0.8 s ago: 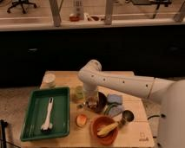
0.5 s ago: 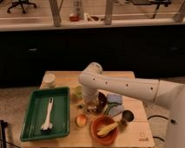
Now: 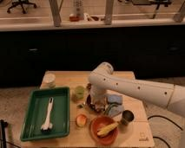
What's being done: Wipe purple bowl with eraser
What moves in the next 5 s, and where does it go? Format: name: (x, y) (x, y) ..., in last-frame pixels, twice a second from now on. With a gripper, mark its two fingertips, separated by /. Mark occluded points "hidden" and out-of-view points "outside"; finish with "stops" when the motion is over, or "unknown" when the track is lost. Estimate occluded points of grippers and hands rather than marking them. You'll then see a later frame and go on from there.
small eraser: (99, 110) (99, 104) (95, 106) (94, 106) (97, 104) (99, 103) (94, 104) (97, 108) (102, 106) (96, 102) (94, 102)
robot's right gripper: (97, 105)/(96, 105) (99, 98)/(97, 98) (92, 99)/(91, 99) (92, 107)/(90, 108) (101, 105)/(99, 105) (98, 98)/(96, 98) (91, 99)/(90, 99) (95, 105)/(93, 105) (101, 101)/(100, 101) (94, 98)/(93, 98) (92, 99)/(91, 98)

